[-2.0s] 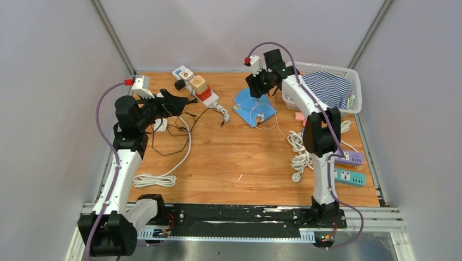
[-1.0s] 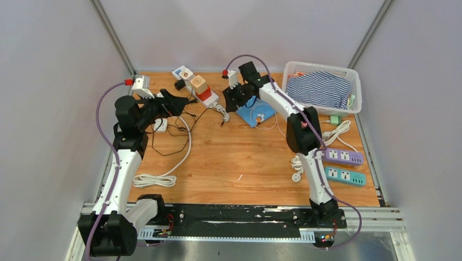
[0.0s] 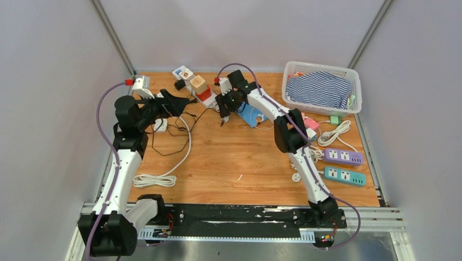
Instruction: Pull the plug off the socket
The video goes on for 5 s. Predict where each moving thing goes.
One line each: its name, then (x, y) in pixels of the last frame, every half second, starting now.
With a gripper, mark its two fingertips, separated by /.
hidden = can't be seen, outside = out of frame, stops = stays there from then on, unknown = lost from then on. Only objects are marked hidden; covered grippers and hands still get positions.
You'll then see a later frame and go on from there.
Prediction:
white power strip with coloured sockets: (196, 87) (201, 91) (213, 101) (233, 122) (243, 132) stops
beige cube plug: (199, 84) (204, 88) (218, 99) (240, 123) (252, 133) (256, 135) (256, 135) (256, 135) (256, 135) hidden hidden
red cube plug: (203, 92) (208, 96) (222, 108) (243, 131) (254, 141) (256, 143) (256, 143) (256, 143) (256, 143) hidden hidden
white cube plug with picture: (187, 75) (191, 78) (203, 89) (224, 109) (233, 119) (235, 122) (235, 122) (235, 122) hidden hidden (235, 122)
black power adapter with thin cable: (180, 84) (184, 88) (196, 99) (215, 120) (225, 131) (227, 134) (227, 134) (227, 134) hidden hidden hidden
robot's left gripper: (172, 99)/(188, 99) (172, 99)/(187, 99) (172, 99)/(188, 99) (177, 100)/(192, 101) (204, 109)/(218, 116) (208, 130)/(223, 138) (212, 131)/(227, 139) (231, 131)/(245, 141) (243, 127)/(261, 139) (245, 131)/(263, 143) (248, 132)/(264, 143)
robot's right gripper: (221, 117)/(228, 111) (227, 117)/(228, 116) (244, 122)/(245, 121) (270, 149)/(271, 147) (285, 162)/(286, 160) (280, 154)/(286, 143) (262, 138)/(268, 124) (269, 135)/(278, 127) (271, 132)/(275, 131) (268, 136)/(271, 135) (266, 138)/(270, 137)

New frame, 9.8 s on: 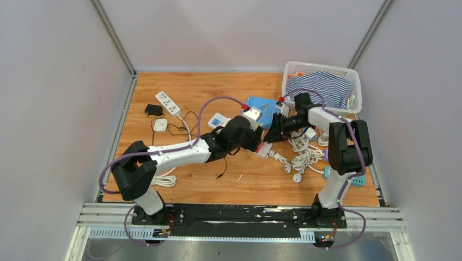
beige cube plug: hidden hidden hidden hidden hidden hidden (271, 162) (279, 175) (292, 195) stops
white cube plug with picture: (230, 125) (228, 127) (227, 129) (226, 130) (225, 131) (224, 133) hidden hidden hidden hidden hidden
robot's left gripper: (251, 136)/(262, 142) (252, 137)/(262, 145) (252, 139)/(262, 147) (251, 138)/(262, 144) (251, 138)/(262, 144) (252, 138)/(261, 145) (258, 135)/(264, 139) (257, 137)/(264, 141) (244, 139)/(259, 153) (234, 142)/(250, 157) (228, 144)/(245, 158)
robot's right gripper: (264, 141)/(267, 142) (264, 141)/(267, 143) (263, 141)/(267, 143) (263, 141)/(266, 142) (262, 141)/(266, 142) (262, 140)/(266, 142) (262, 140)/(266, 141) (261, 140)/(264, 141) (260, 140)/(267, 139) (264, 139)/(270, 132) (280, 175)/(274, 153)

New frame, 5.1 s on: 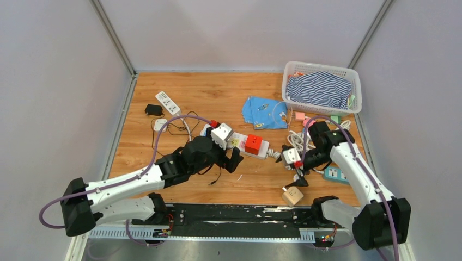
beige cube plug: (292, 195) (292, 195) (292, 195) (289, 190) (285, 153) (281, 134) (279, 134) (279, 134) hidden hidden hidden
robot's left gripper: (226, 143)/(243, 156) (218, 143)/(236, 156) (217, 145)/(235, 158) (216, 145)/(234, 158) (215, 147)/(232, 159) (218, 148)/(236, 160) (225, 148)/(242, 160) (217, 138)/(235, 147) (214, 128)/(233, 135) (216, 131)/(233, 138) (220, 133)/(231, 137)
robot's right gripper: (285, 186)/(276, 163) (298, 202)/(284, 182) (297, 201)/(287, 187) (295, 193)/(287, 180) (286, 143)/(288, 131) (279, 133)/(286, 126) (276, 136)/(289, 125) (275, 131)/(285, 114) (253, 152)/(255, 132) (250, 150)/(254, 132) (251, 150)/(254, 138)

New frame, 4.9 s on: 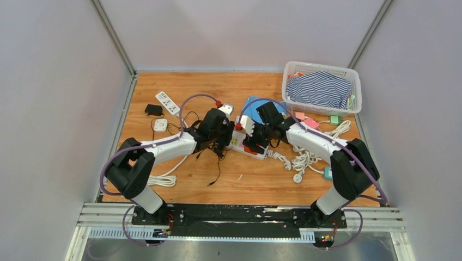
red cube plug: (252, 145) (251, 145) (251, 146) (251, 146) (252, 145) (254, 145) (256, 144) (257, 144) (257, 144) (268, 133) (290, 123)
robot's right gripper: (251, 150)/(254, 137) (249, 151)/(252, 139) (252, 148)/(255, 137) (252, 148)/(256, 137) (249, 150)/(254, 138) (255, 146)/(260, 136) (252, 151)/(256, 139) (254, 150)/(259, 138) (256, 147)/(261, 138) (266, 137)/(272, 128) (287, 124)/(298, 121)

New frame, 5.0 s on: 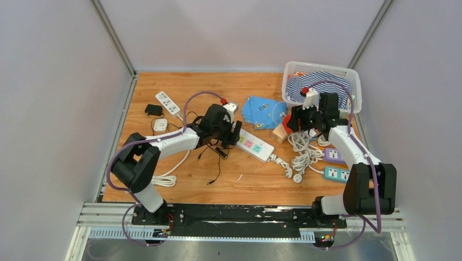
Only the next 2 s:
robot's left gripper: (225, 132)/(239, 138) (223, 120)/(240, 128) (209, 128)/(227, 137) (212, 139)/(227, 148) (217, 140)/(230, 146)
robot's right gripper: (288, 124)/(299, 121) (294, 123)/(307, 123) (294, 121)/(310, 117) (290, 123)/(304, 114) (289, 124)/(303, 114)

